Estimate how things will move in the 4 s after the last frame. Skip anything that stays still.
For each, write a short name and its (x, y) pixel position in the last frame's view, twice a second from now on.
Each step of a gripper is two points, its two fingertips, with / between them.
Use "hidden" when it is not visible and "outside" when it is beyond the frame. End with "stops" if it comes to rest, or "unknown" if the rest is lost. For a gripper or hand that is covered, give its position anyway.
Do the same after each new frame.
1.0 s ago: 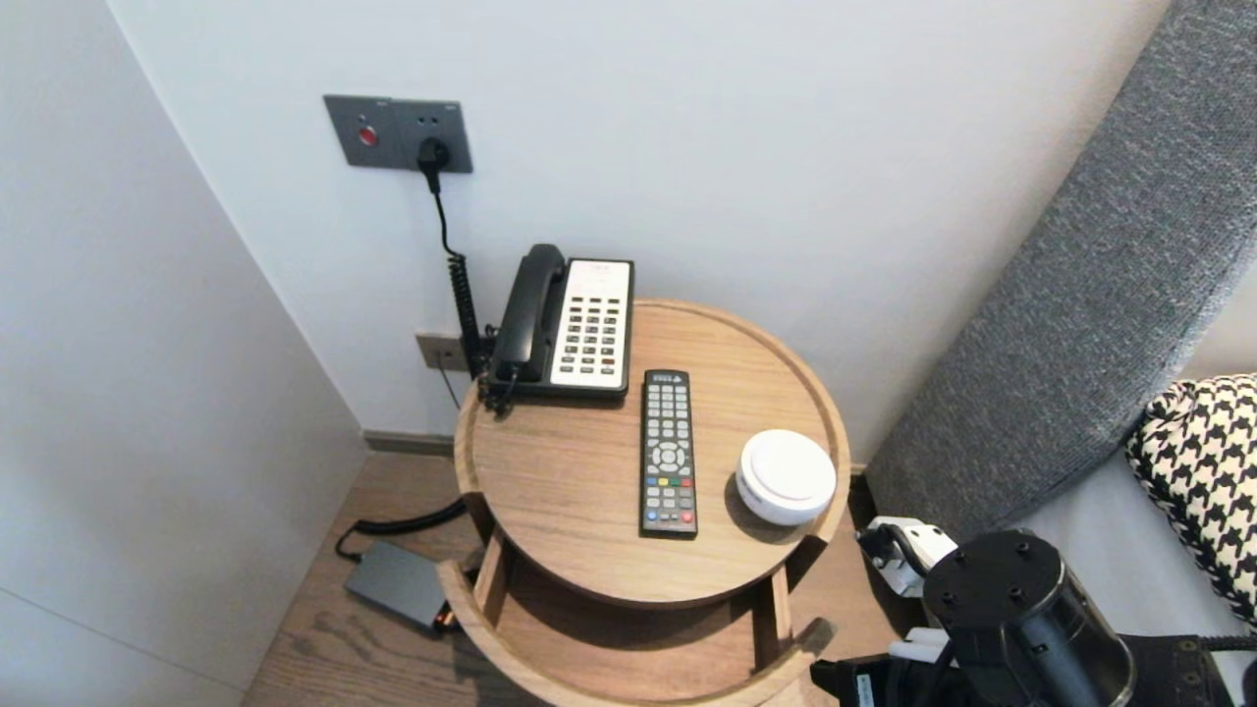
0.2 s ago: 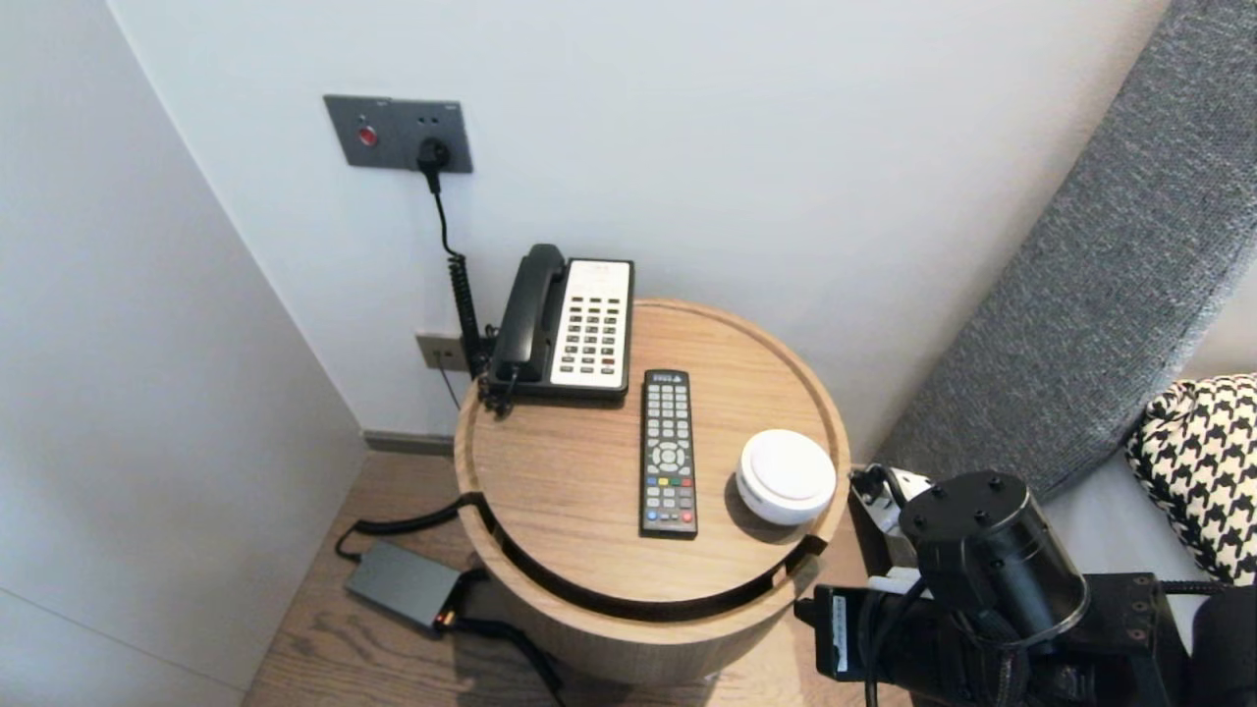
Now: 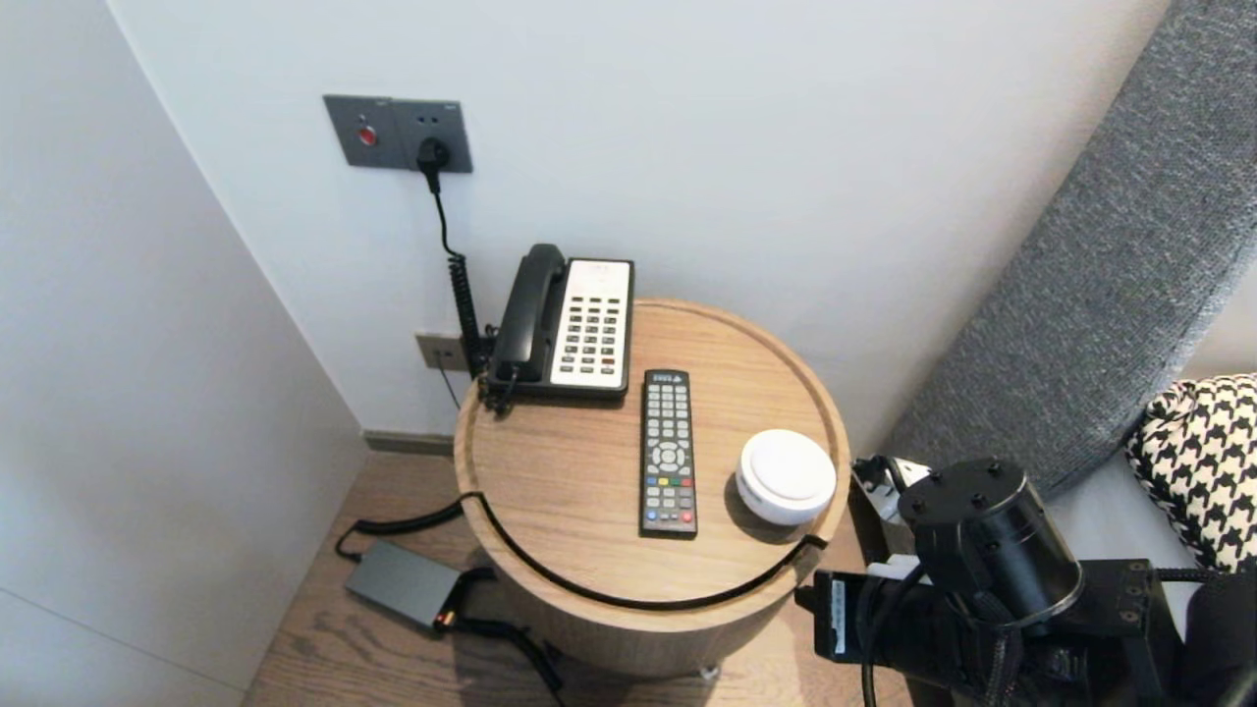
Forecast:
robot's right gripper: (796, 585)/(799, 585) (799, 579)/(802, 579) (883, 634)/(886, 634) (1025, 652)/(1029, 653) outside outside outside outside outside

